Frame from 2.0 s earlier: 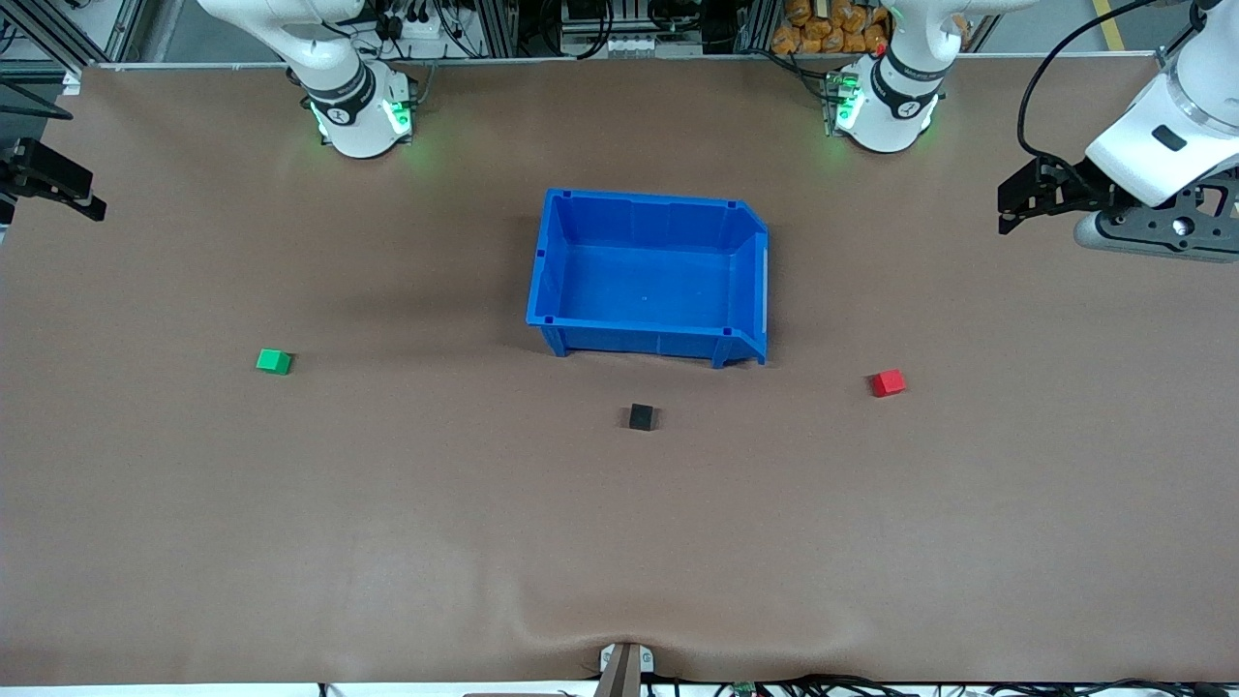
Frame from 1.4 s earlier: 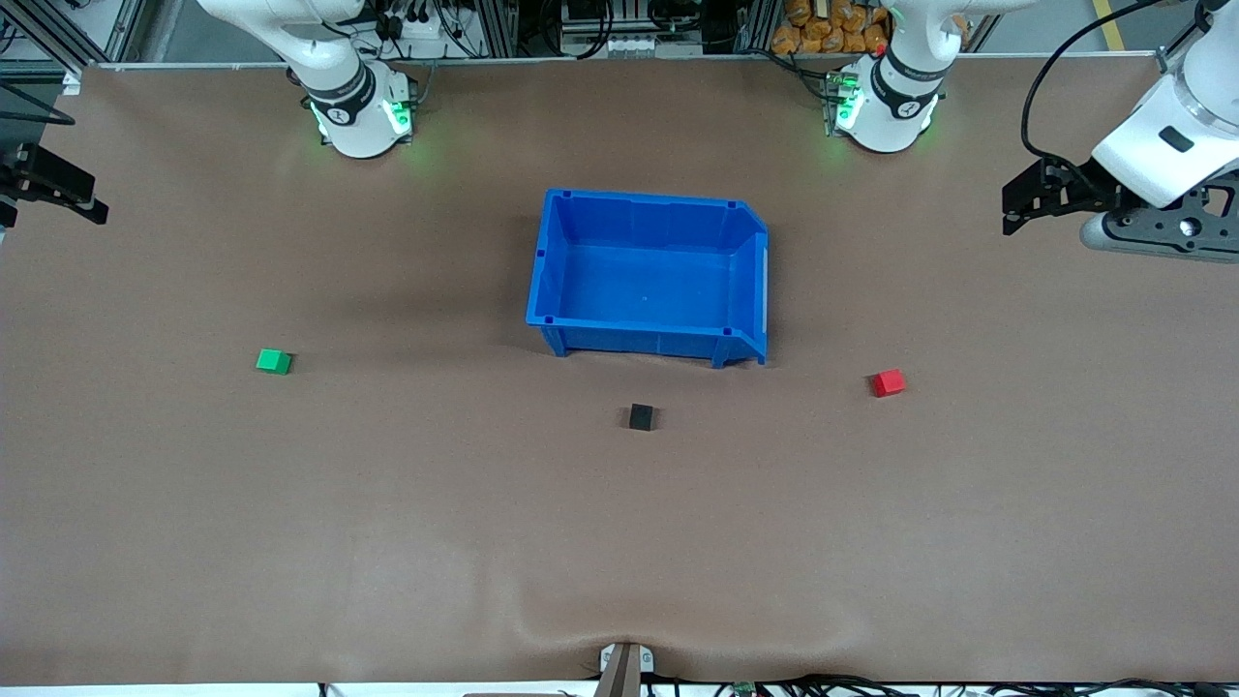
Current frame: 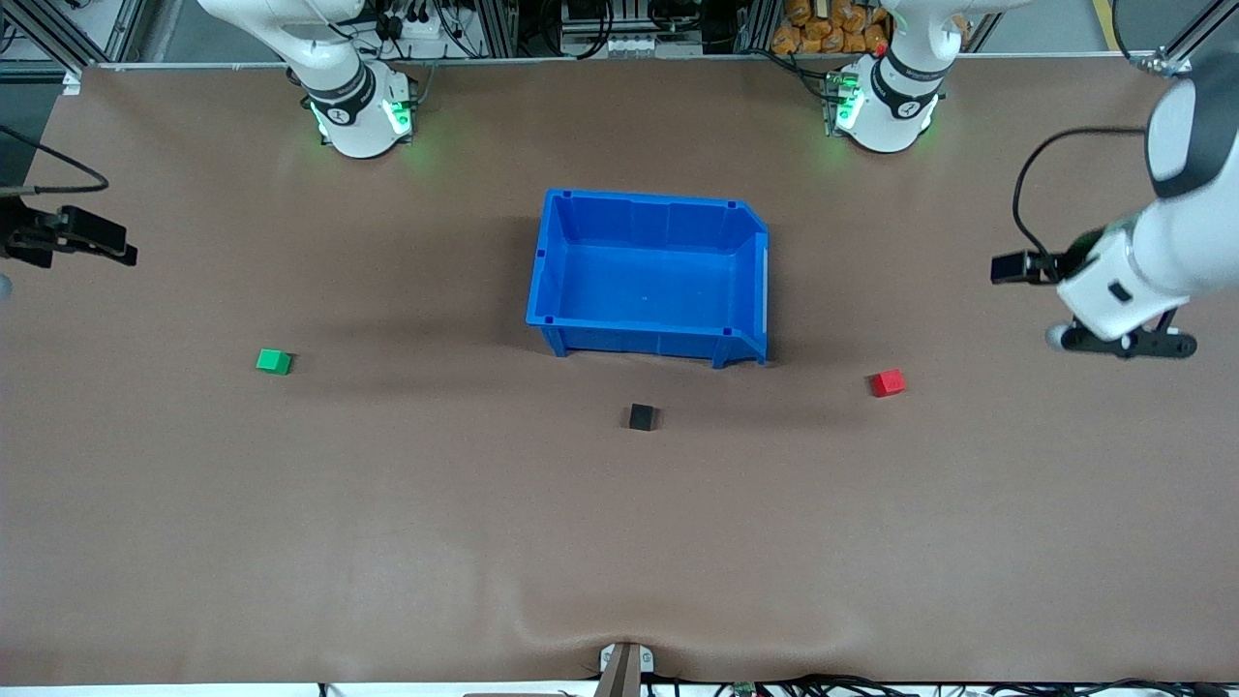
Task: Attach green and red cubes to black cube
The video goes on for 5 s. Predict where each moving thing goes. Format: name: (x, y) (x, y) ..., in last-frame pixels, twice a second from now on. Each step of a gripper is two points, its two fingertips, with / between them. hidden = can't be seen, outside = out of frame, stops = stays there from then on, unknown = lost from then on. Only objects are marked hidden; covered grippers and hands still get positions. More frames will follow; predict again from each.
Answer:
robot's left gripper: (1001, 281)/(1076, 285) (990, 336)/(1058, 337) (969, 356)/(1034, 359) (913, 366)/(974, 370) (904, 385)/(961, 384) (887, 401)/(936, 386) (873, 396)/(920, 382) (870, 398)/(916, 384) (874, 399)/(910, 387) (881, 397)/(900, 391) (886, 413)/(902, 402)
robot's right gripper: (55, 260)/(133, 258) (56, 283)/(131, 283) (75, 313)/(146, 315) (103, 328)/(168, 331) (128, 337)/(189, 339) (148, 360)/(206, 363) (188, 378)/(241, 381) (210, 383)/(261, 387) (224, 381)/(273, 384) (239, 374)/(284, 377) (250, 372)/(285, 374)

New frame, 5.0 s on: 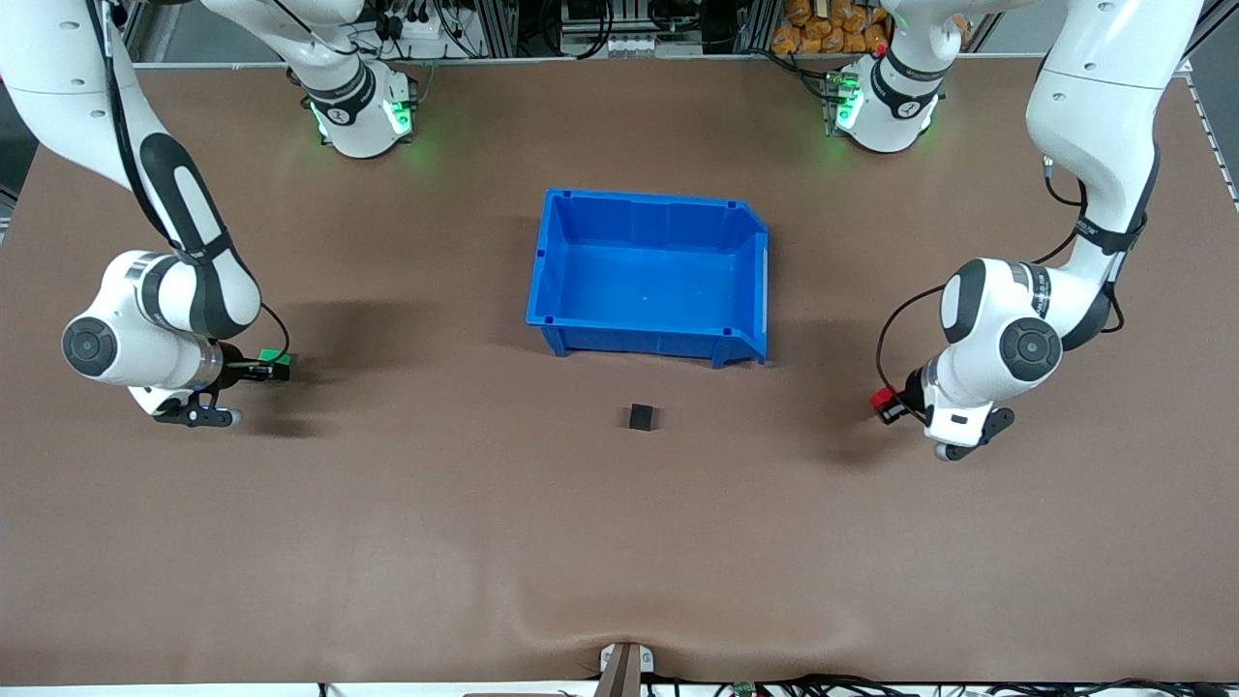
green cube: (275, 360) (275, 360) (274, 366) (285, 375) (306, 386) (350, 395) (383, 402) (419, 414) (445, 422) (478, 426) (518, 431)
red cube: (885, 403) (880, 434) (794, 434) (733, 429) (690, 421) (677, 418) (670, 418) stops
robot's left gripper: (886, 414)/(902, 403) (887, 448)/(898, 430) (804, 454)/(808, 431) (730, 431)/(733, 409) (694, 431)/(696, 409) (686, 424)/(687, 403) (681, 423)/(683, 401) (674, 423)/(676, 402) (670, 425)/(671, 403) (675, 441)/(676, 390) (741, 462)/(745, 405)
robot's right gripper: (250, 372)/(285, 374) (260, 374)/(280, 375) (257, 377)/(276, 380) (256, 382)/(274, 388) (287, 389)/(303, 402) (334, 395)/(346, 412) (370, 399)/(378, 419) (406, 408)/(411, 430) (430, 413)/(433, 436) (465, 417)/(466, 440) (506, 420)/(505, 443)

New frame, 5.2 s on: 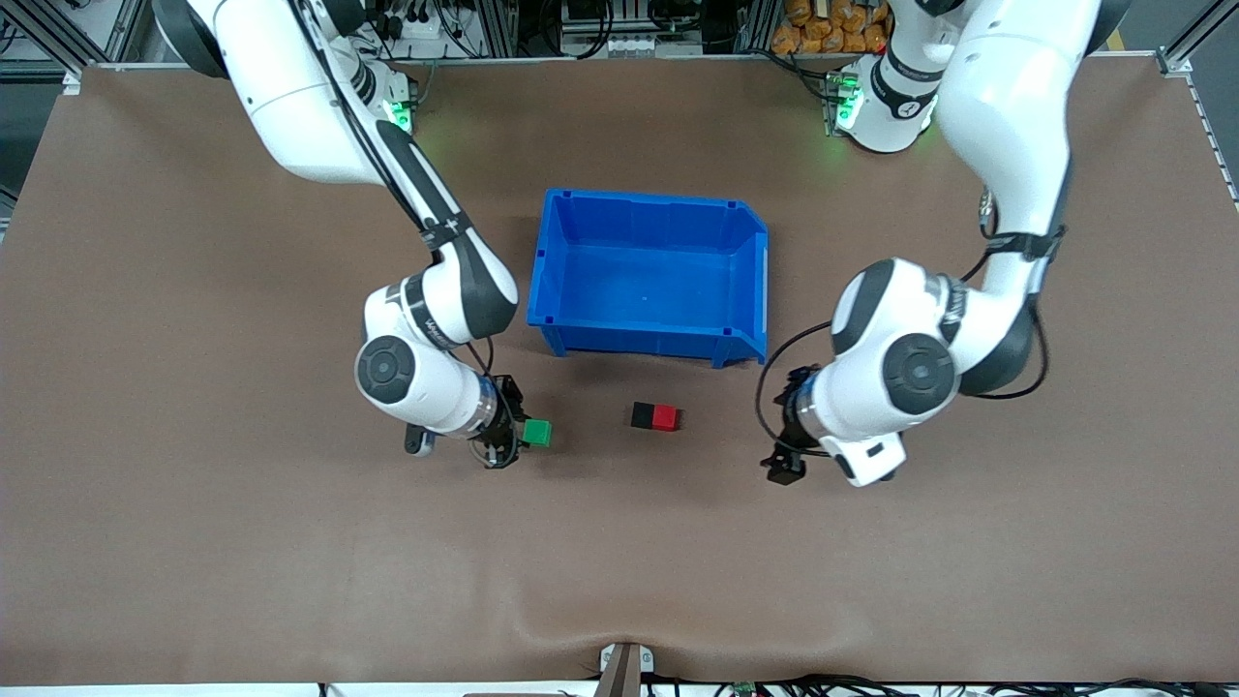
green cube: (536, 434) (574, 425) (604, 415) (615, 414) stops
robot's left gripper: (771, 459)/(783, 401) (824, 441)/(854, 388) (912, 419)/(956, 376) (975, 358)/(1038, 334) (987, 294)/(1062, 288) (1001, 257)/(1085, 260) (1027, 245)/(1113, 251) (1027, 243)/(1117, 249) (1041, 232)/(1131, 236) (1081, 219)/(1170, 221) (1110, 178)/(1203, 178)
robot's right gripper: (527, 421)/(525, 444) (567, 415)/(565, 437) (594, 403)/(592, 424) (607, 408)/(605, 428) (615, 399)/(612, 427) (595, 412)/(587, 462) (559, 441)/(548, 494) (506, 468)/(495, 523) (481, 470)/(475, 527) (389, 442)/(393, 504) (299, 400)/(317, 461)

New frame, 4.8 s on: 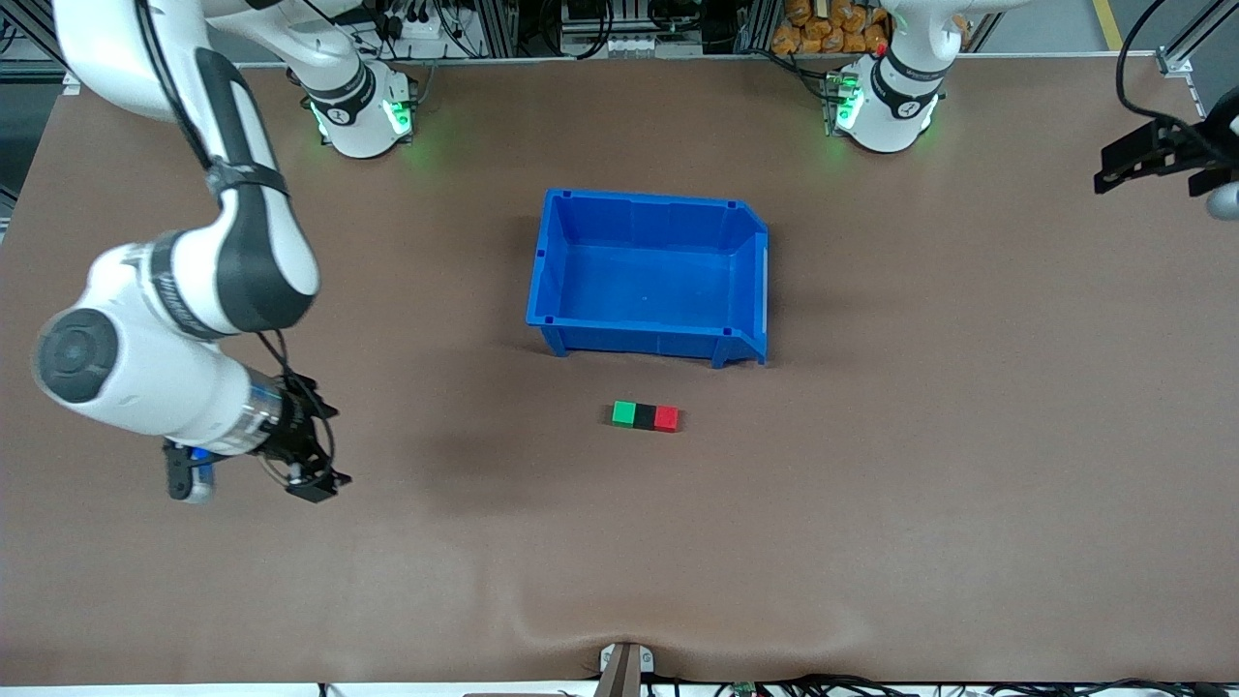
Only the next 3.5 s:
robot's left gripper: (1103, 194)/(1194, 194) (1123, 172)/(1216, 174) (1167, 168)/outside (1164, 201)/outside (1131, 219)/(1215, 225) (1099, 233)/(1182, 243) (1073, 240)/(1158, 249) (1077, 249)/(1163, 259)
robot's right gripper: (335, 419)/(347, 481) (247, 375)/(273, 433) (154, 334)/(194, 382) (70, 273)/(129, 307) (1, 220)/(68, 251) outside/(57, 208) outside/(66, 190) outside/(75, 191)

